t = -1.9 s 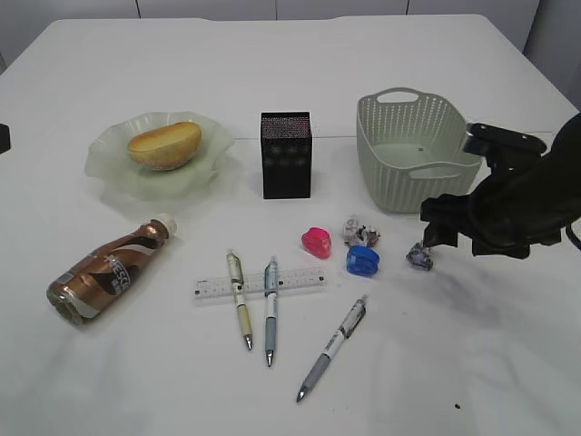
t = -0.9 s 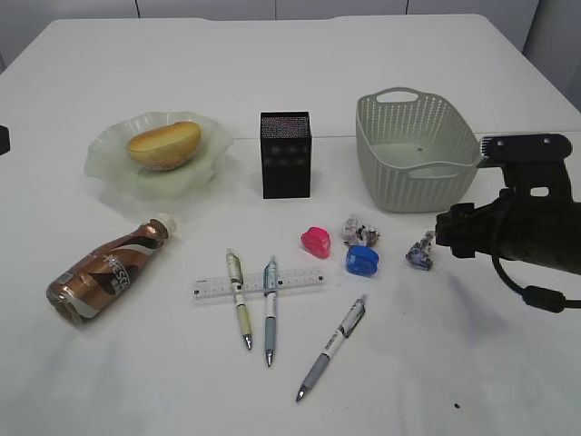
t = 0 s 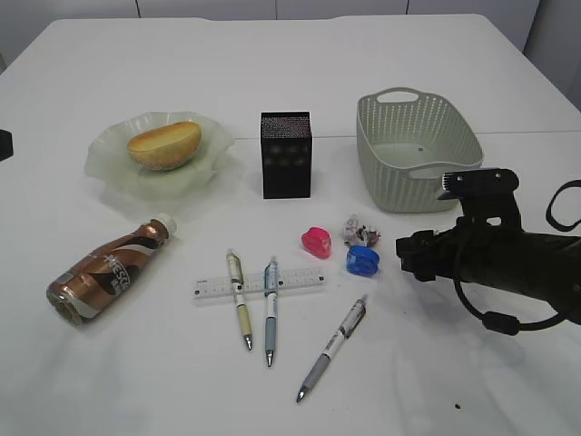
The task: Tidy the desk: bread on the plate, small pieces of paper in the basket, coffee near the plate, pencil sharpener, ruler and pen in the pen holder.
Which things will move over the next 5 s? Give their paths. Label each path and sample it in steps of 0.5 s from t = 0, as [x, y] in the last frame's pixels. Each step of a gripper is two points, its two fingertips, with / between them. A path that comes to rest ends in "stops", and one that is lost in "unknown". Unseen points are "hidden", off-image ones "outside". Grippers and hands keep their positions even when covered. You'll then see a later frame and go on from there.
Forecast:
crumpled blue-grey paper scrap: hidden [419, 254] [419, 254] [417, 253] [415, 251] [414, 249] [416, 247] [434, 230] [442, 172] [444, 105] [443, 68]
robot's right gripper: [401, 249]/[438, 244] [399, 256]/[435, 251] [398, 255]/[434, 249] [394, 260]/[429, 255] [398, 257]/[421, 253] [412, 253]/[413, 253] [414, 252]/[415, 252] [434, 245]/[435, 245] [445, 182]/[446, 182] [439, 93]/[440, 93] [441, 72]/[442, 72]

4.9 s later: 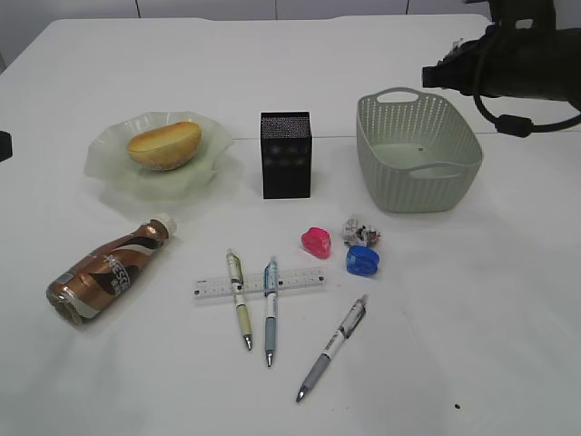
crumpled blue-grey paper scrap: [448, 60] [427, 94] [426, 96] hidden hidden hidden hidden hidden hidden hidden hidden
robot's right gripper: [446, 71]/[447, 71] [427, 93]/[428, 93] [426, 96]/[427, 96] [407, 100]/[446, 97] [417, 91]/[459, 91] [425, 87]/[469, 90] [409, 111]/[455, 116] [386, 140]/[430, 142] [376, 171]/[417, 168] [421, 216]/[466, 208] [415, 203]/[464, 203]

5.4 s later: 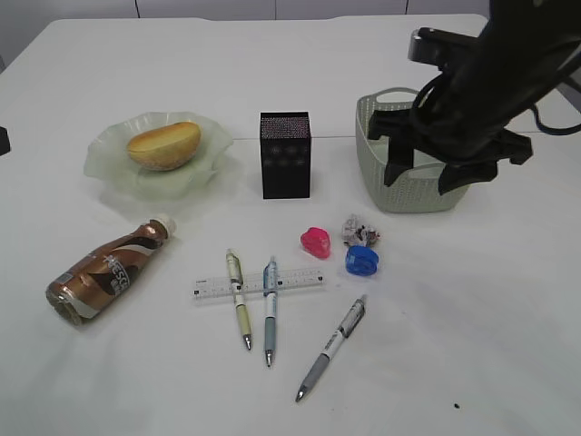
robot's left gripper: outside/[0, 138] outside/[0, 139] outside/[0, 139] outside/[0, 139] outside/[0, 151] outside outside outside outside outside outside
robot's right gripper: [390, 179]/[437, 187] [358, 197]/[401, 199] [363, 194]/[402, 183] [365, 196]/[397, 180] [361, 210]/[386, 186] [358, 211]/[384, 188] [367, 224]/[393, 200] [350, 224]/[372, 199] [367, 206]/[385, 187] [355, 197]/[372, 179] [352, 191]/[372, 169]

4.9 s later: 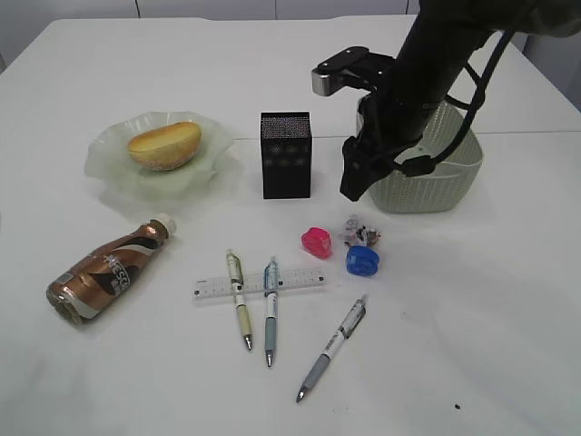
robot's right gripper: [351, 193]/[371, 172] [351, 204]/[370, 182] [342, 219]/[362, 198] [345, 226]/[364, 204] [342, 225]/[362, 204] [342, 231]/[362, 209] [344, 232]/[363, 210] [344, 232]/[364, 211] stops

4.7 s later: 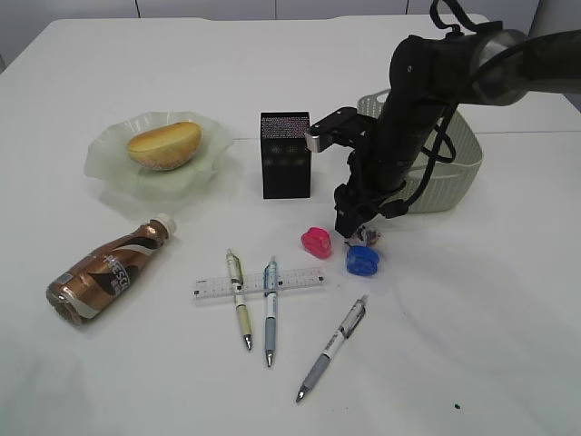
robot's right gripper: [344, 230]/[363, 212] [346, 235]/[365, 217] [347, 220]/[366, 202] [336, 219]/[356, 199] [343, 217]/[366, 198] [341, 216]/[366, 196] [343, 225]/[369, 205] [343, 240]/[369, 220] [342, 245]/[367, 226] [345, 244]/[370, 223] [352, 242]/[364, 232]

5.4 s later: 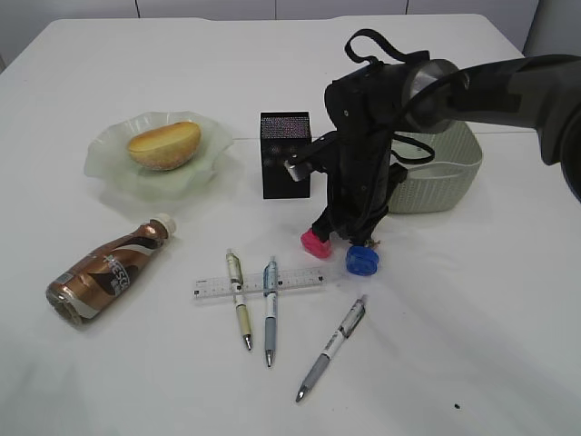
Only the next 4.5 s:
crumpled white-brown paper scrap: [363, 236] [365, 217] [381, 176] [396, 136] [417, 105] [443, 111] [427, 150] [418, 173] stops
robot's right gripper: [359, 239]/[359, 238] [356, 221]/[356, 221] [332, 174]/[333, 174] [343, 112]/[343, 112] [419, 101]/[420, 101] [440, 99]/[441, 99] [436, 100]/[442, 99] [414, 108]/[447, 104] [422, 81]/[459, 79] [463, 35]/[508, 37]

